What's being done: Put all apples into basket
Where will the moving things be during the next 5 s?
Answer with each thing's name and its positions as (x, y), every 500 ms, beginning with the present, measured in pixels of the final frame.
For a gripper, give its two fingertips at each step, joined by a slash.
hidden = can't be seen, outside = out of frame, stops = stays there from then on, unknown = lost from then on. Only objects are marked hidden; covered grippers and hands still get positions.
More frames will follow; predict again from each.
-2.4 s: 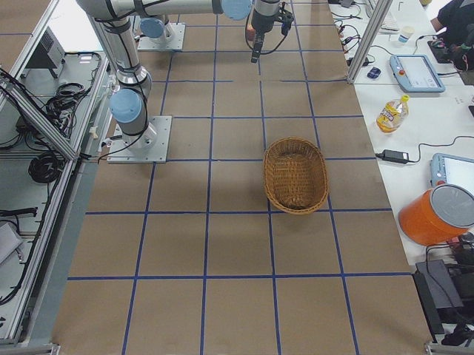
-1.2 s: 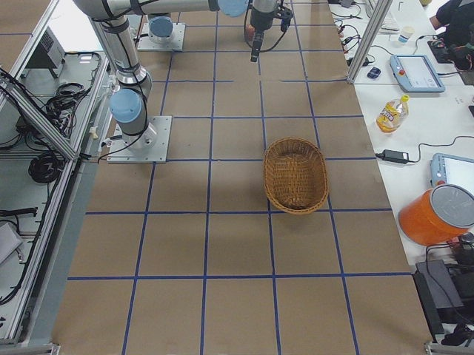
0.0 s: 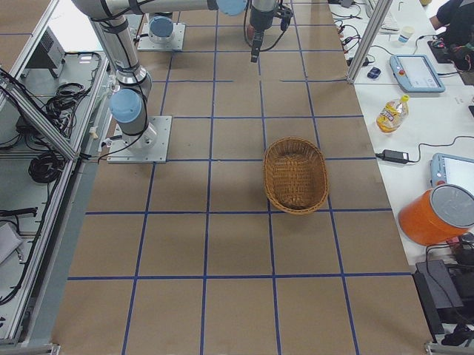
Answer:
red-yellow apple: (253, 31) (258, 46) (263, 62) (259, 72) (260, 75) (260, 75) (260, 75) (260, 75) (260, 75) (262, 74) (264, 70)
robot's left gripper: (254, 28)/(255, 34) (260, 34)/(262, 40) (265, 57)/(268, 63) (262, 64)/(265, 71) (273, 27)/(275, 34) outside outside outside (246, 0)/(242, 5) (244, 4)/(241, 8) (243, 3)/(241, 8)
robot's right gripper: (257, 47)/(254, 62) (257, 48)/(254, 62) (256, 48)/(253, 62) (253, 53)/(251, 67) (263, 59)/(261, 73) (273, 60)/(270, 74) (275, 59)/(272, 73) (270, 62)/(267, 74) (267, 66)/(264, 77) (264, 70)/(261, 82) (264, 68)/(261, 77)

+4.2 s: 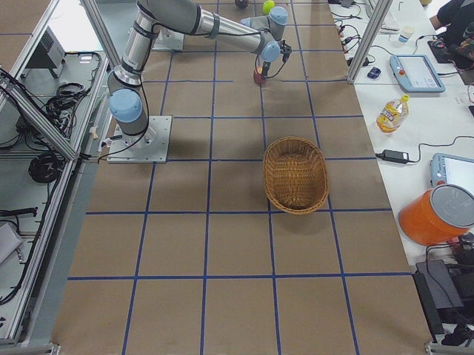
red-yellow apple: (260, 75) (263, 72) (265, 69) (274, 97) (283, 131) (290, 155) (294, 174) stops
dark red apple: (241, 2) hidden hidden hidden (264, 36) (262, 51) (261, 73) stops
robot's left gripper: (245, 2)/(241, 7) (243, 4)/(240, 9) (244, 1)/(242, 5) outside/(251, 4) (267, 27)/(267, 34) (262, 58)/(263, 66) (263, 71)/(264, 79) (269, 60)/(271, 70) (275, 14)/(276, 24) outside/(268, 1) outside
robot's right gripper: (266, 68)/(262, 79) (263, 71)/(260, 81) (268, 65)/(265, 75) (279, 81)/(276, 92) (286, 123)/(287, 137) (295, 161)/(298, 175) (295, 167)/(298, 182) (293, 164)/(298, 182) (291, 122)/(294, 139) (278, 72)/(277, 87) (273, 63)/(272, 76)

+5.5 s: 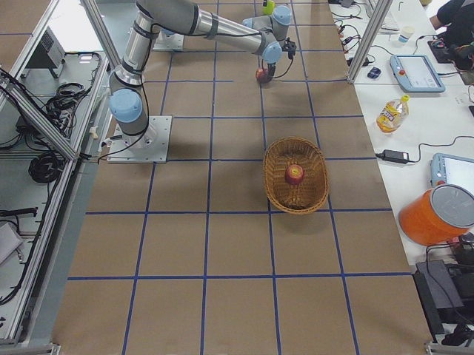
dark red apple: (263, 75) (263, 75) (266, 73) (272, 82) (284, 120) (294, 160) (298, 189) (295, 195) stops
green apple: (269, 8) (269, 8) (270, 5) (271, 10) (275, 36) (274, 57) (269, 68) (268, 70) (268, 70) hidden (268, 70)
robot's left gripper: (267, 1)/(265, 7) (268, 7)/(267, 13) (269, 4)/(268, 9) (270, 4)/(269, 8) (277, 32)/(280, 36) (269, 57)/(272, 64) (267, 64)/(269, 73) (266, 58)/(269, 67) (266, 25)/(269, 33) outside outside
robot's right gripper: (269, 65)/(269, 78) (266, 69)/(265, 82) (265, 70)/(264, 82) (275, 71)/(274, 82) (286, 112)/(286, 126) (298, 162)/(302, 177) (297, 184)/(301, 201) (295, 183)/(300, 202) (296, 152)/(302, 171) (290, 94)/(295, 110) (283, 64)/(284, 78)

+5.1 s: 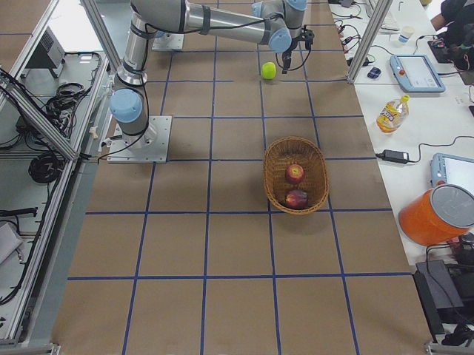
green apple: (268, 70) (268, 70) (268, 70) (269, 70) (272, 72) (281, 98) (292, 134) (292, 143) (292, 153) (293, 157) (293, 158)
robot's right gripper: (284, 59)/(284, 73) (278, 57)/(277, 70) (271, 61)/(269, 73) (268, 64)/(267, 76) (269, 66)/(268, 76) (279, 89)/(280, 100) (291, 130)/(295, 144) (291, 142)/(296, 157) (291, 142)/(296, 158) (291, 119)/(294, 136) (272, 73)/(273, 90)

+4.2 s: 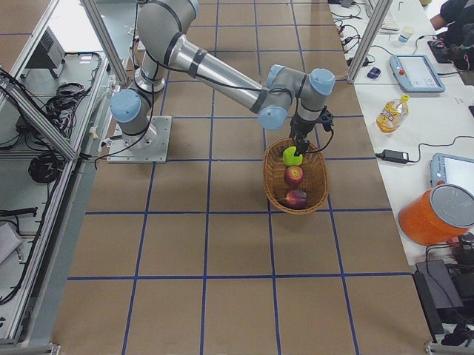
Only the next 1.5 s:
robot's right gripper: (292, 138)/(296, 155) (285, 100)/(288, 118) (266, 61)/(266, 77) (258, 54)/(257, 69)

